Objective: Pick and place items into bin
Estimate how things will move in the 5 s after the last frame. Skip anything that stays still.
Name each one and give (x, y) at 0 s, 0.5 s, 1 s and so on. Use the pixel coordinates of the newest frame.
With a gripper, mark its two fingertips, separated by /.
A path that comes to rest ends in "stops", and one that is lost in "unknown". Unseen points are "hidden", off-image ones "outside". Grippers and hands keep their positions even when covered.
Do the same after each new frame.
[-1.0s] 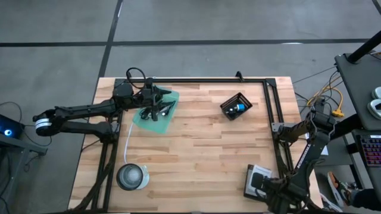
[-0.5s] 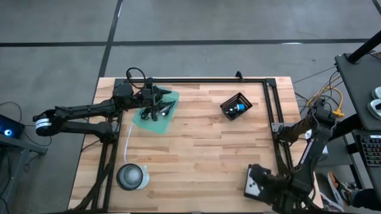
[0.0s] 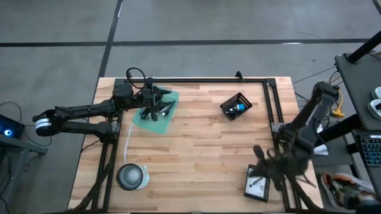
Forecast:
robot's left gripper: (171, 92)/(172, 101) (171, 92)/(172, 101) (171, 93)/(173, 102) (172, 98)/(172, 106) (169, 106)/(169, 107) (161, 112)/(161, 112) (156, 117)/(156, 117) (152, 124)/(152, 124) (152, 126)/(152, 126) stops
robot's right gripper: (248, 177)/(248, 177) (230, 136)/(230, 136) (233, 126)/(233, 126) (239, 122)/(239, 122) (240, 121)/(240, 121) (239, 122)/(239, 122) (239, 120)/(239, 120) (239, 118)/(239, 118) (238, 122)/(238, 122) stops

